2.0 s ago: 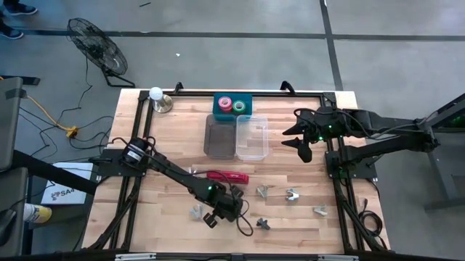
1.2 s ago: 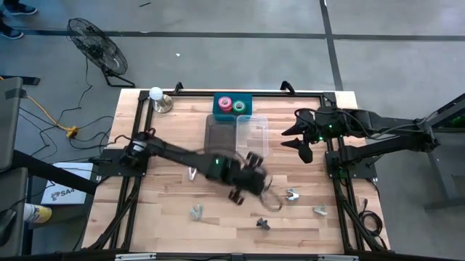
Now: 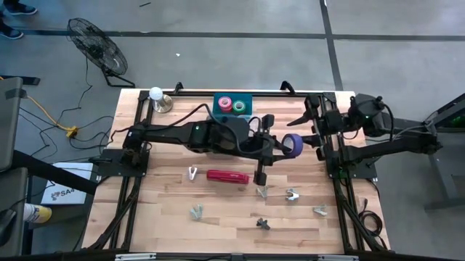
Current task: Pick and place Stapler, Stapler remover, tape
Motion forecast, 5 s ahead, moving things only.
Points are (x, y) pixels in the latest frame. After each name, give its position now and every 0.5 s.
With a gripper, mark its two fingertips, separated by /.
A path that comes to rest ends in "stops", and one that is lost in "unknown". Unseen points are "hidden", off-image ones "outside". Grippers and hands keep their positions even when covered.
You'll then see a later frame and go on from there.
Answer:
purple tape roll: (292, 145) (295, 144) (298, 141) (300, 137) (300, 134) (299, 132) (298, 130) (290, 120) (269, 105) (240, 86) (227, 93)
robot's left gripper: (296, 152)/(296, 154) (299, 150)/(299, 153) (302, 146)/(302, 149) (304, 142)/(304, 144) (304, 143)/(304, 145) (304, 143)/(304, 146) (303, 136)/(304, 145) (275, 107)/(279, 123) (224, 84)/(231, 98) (193, 73)/(199, 85) (180, 58)/(188, 69)
robot's right gripper: (288, 137)/(285, 125) (296, 138)/(293, 126) (302, 138)/(298, 125) (307, 140)/(302, 127) (299, 140)/(294, 128) (293, 129)/(291, 121) (291, 123)/(290, 121) (286, 113)/(286, 111) (265, 103)/(266, 101) (239, 83)/(240, 81) (228, 91)/(230, 91)

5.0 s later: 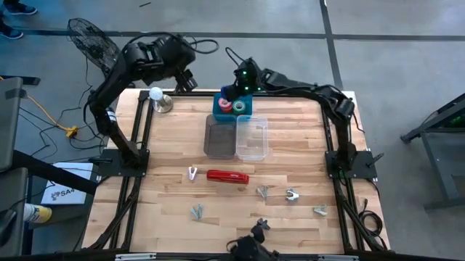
purple tape roll: (227, 93) hidden hidden (231, 113) stops
robot's left gripper: (180, 58)/(188, 69) (176, 56)/(184, 66) (172, 54)/(180, 63) (172, 54)/(180, 64) (175, 55)/(183, 65) (178, 56)/(186, 65) (180, 57)/(187, 67) (183, 61)/(189, 70) (184, 65)/(191, 74) (190, 72)/(197, 81) (193, 76)/(199, 85)
robot's right gripper: (228, 91)/(230, 91) (234, 97)/(235, 97) (233, 99)/(236, 98) (232, 103)/(237, 102) (234, 97)/(238, 96) (251, 96)/(256, 93) (275, 118)/(280, 113) (288, 144)/(291, 137) (291, 175)/(293, 168) (297, 191)/(297, 184) (297, 200)/(295, 189)

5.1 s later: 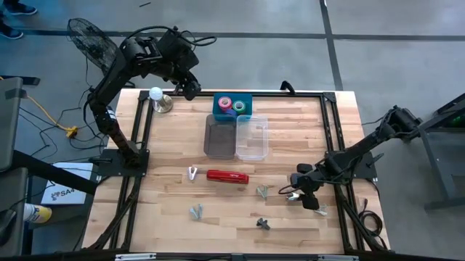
light blue staple remover: (292, 194) (292, 194) (291, 193) (290, 191) hidden hidden (247, 144) (250, 146) (251, 147) stops
robot's right gripper: (297, 200)/(295, 190) (291, 201)/(290, 190) (289, 196)/(288, 189) (286, 195)/(286, 192) (272, 174)/(273, 171) (257, 145)/(257, 141) (246, 148)/(246, 145) (252, 149)/(252, 146) (252, 151)/(252, 147) (250, 141)/(252, 137) (255, 137)/(261, 132)

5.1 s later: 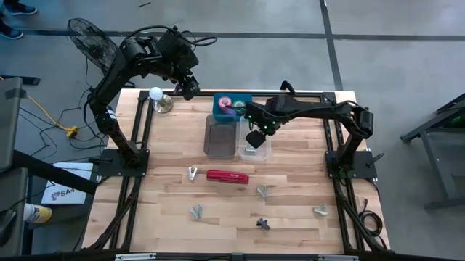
robot's right gripper: (258, 140)/(265, 134) (264, 152)/(274, 144) (263, 167)/(274, 159) (263, 186)/(275, 181) (260, 195)/(271, 189) (258, 196)/(268, 189) (255, 193)/(265, 186) (258, 190)/(265, 186) (261, 190)/(264, 187) (259, 188)/(263, 186) (254, 163)/(257, 160)

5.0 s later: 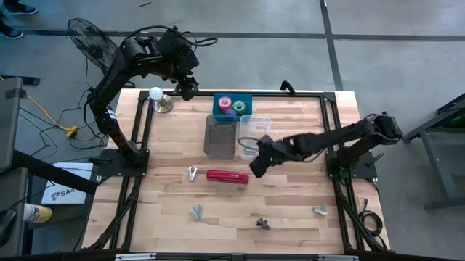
robot's right gripper: (254, 163)/(257, 160) (256, 142)/(257, 138) (251, 141)/(252, 137) (250, 141)/(252, 135) (250, 142)/(251, 136) (249, 144)/(253, 134) (255, 140)/(262, 132) (283, 165)/(290, 157) (294, 186)/(307, 184) (300, 197)/(313, 197) (311, 202)/(317, 190)

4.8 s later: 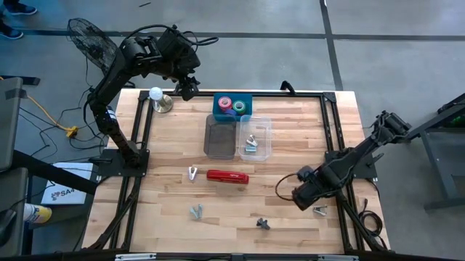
robot's right gripper: (308, 199)/(319, 192) (322, 207)/(324, 194) (321, 212)/(323, 198) (326, 211)/(326, 196) (328, 213)/(328, 197) (318, 217)/(320, 202) (323, 217)/(325, 202) (325, 218)/(327, 204) (324, 214)/(325, 204) (324, 208)/(324, 204) (305, 188)/(307, 184)

